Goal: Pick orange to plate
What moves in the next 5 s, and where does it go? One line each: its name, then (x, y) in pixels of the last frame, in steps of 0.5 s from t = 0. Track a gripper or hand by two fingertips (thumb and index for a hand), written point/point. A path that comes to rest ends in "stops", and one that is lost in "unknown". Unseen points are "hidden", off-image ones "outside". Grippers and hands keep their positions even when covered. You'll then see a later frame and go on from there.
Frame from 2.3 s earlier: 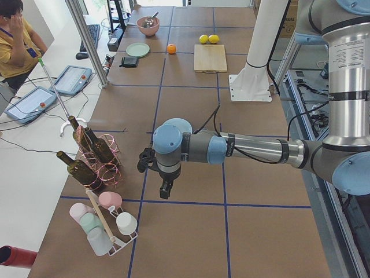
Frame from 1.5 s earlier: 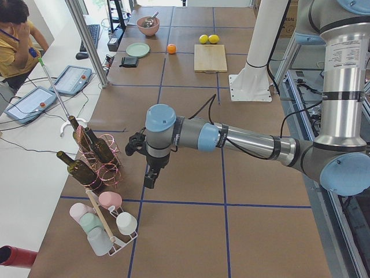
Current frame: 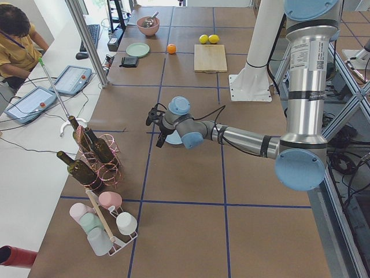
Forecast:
light blue plate: (176, 131) (176, 131) (176, 131) (177, 131) (177, 130) (174, 118) (169, 99) (173, 92) (177, 87) stops
human hand on the left: (34, 72)/(38, 76) (31, 75)/(35, 79) (29, 78)/(33, 82) stops
robot's left gripper: (158, 145)/(164, 131) (169, 146)/(172, 133) (172, 150)/(174, 138) (174, 149)/(176, 141) (175, 145)/(175, 144) (174, 133)/(175, 132) (167, 109)/(168, 109) (173, 93)/(173, 93) (177, 93)/(177, 93) (176, 96)/(177, 90) (163, 100)/(168, 89)

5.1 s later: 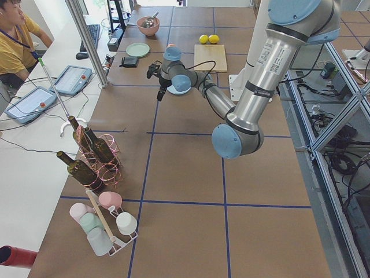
orange: (171, 49) (171, 49) (171, 49) (171, 49) (171, 49) (171, 49) (171, 49) (171, 49) (170, 52) (171, 65) (173, 78)
human hand on the left: (28, 78)/(31, 82) (30, 75)/(33, 80) (31, 73)/(35, 77) (32, 72)/(36, 75) (29, 75)/(33, 79) (22, 66)/(26, 67) (7, 30)/(12, 27) (4, 28)/(9, 24) (3, 31)/(7, 26) (5, 34)/(8, 31) (7, 38)/(9, 35)
human hand on the right: outside outside outside outside outside outside (14, 27)/(16, 21) (13, 28)/(15, 23) (13, 29)/(15, 24) (18, 26)/(20, 21) (22, 23)/(26, 17)
robot's left gripper: (159, 101)/(164, 91) (133, 129)/(144, 117) (147, 179)/(155, 160) (169, 203)/(174, 183) (170, 201)/(175, 181) (168, 199)/(174, 179) stops
robot's right gripper: (179, 6)/(177, 2) (178, 9)/(175, 5) (178, 11)/(174, 7) (177, 17)/(173, 13) (174, 30)/(171, 24) (171, 45)/(168, 39) (170, 51)/(167, 44) (171, 54)/(169, 47) (169, 56)/(167, 50) (166, 67)/(166, 61) (170, 83)/(171, 76)

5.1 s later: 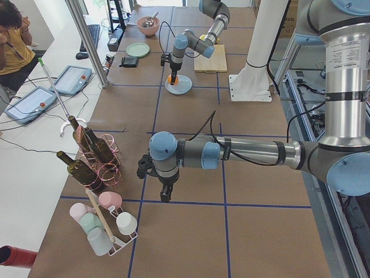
human hand on the left: (7, 39)/(9, 36) (15, 50)/(19, 49) (24, 61)/(28, 62) (32, 71)/(36, 74) stops
robot's right gripper: (171, 85)/(172, 78) (175, 87)/(175, 80) (175, 87)/(176, 78) (169, 69)/(169, 61) (160, 39)/(157, 32) (164, 14)/(160, 8) (177, 7)/(175, 1) (186, 4)/outside (189, 4)/outside stops

